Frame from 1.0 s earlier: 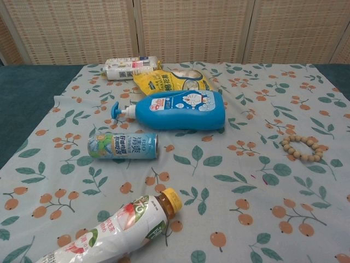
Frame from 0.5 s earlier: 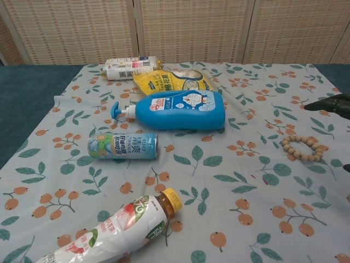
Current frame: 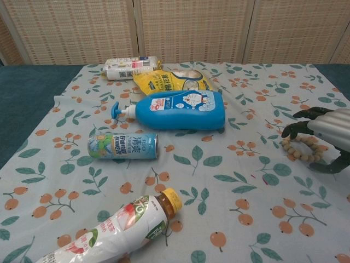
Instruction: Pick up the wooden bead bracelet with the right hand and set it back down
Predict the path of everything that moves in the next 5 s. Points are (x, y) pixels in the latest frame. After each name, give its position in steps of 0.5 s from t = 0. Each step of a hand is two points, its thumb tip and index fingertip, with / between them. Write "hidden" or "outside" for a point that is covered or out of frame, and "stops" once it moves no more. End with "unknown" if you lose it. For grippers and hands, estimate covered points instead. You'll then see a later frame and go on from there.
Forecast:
wooden bead bracelet: (302, 148) (302, 148) (308, 154) (295, 154) (275, 125) (263, 111) (254, 129) (249, 145) (249, 178) (250, 164) (253, 160)
right robot hand: (310, 166)/(284, 136) (320, 172)/(299, 149) (309, 167)/(308, 157) (291, 156)/(293, 149) (276, 116)/(276, 110) (274, 97)/(264, 96) (278, 108)/(249, 122) (268, 127)/(253, 138) (258, 157)/(248, 157) (266, 128)/(255, 152) (269, 124)/(263, 152)

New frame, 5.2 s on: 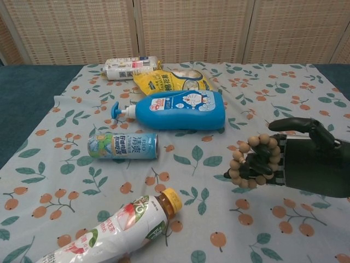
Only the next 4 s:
wooden bead bracelet: (254, 161) (261, 154) (260, 147) (253, 136) (260, 134) (283, 149) (304, 156) (318, 159) (323, 161)
right robot hand: (270, 127)/(265, 153) (274, 126)/(271, 147) (267, 121)/(266, 138) (239, 119)/(243, 119) (271, 128)/(244, 123) (296, 148)/(269, 148) (322, 157)/(296, 154) (343, 166)/(308, 144) outside

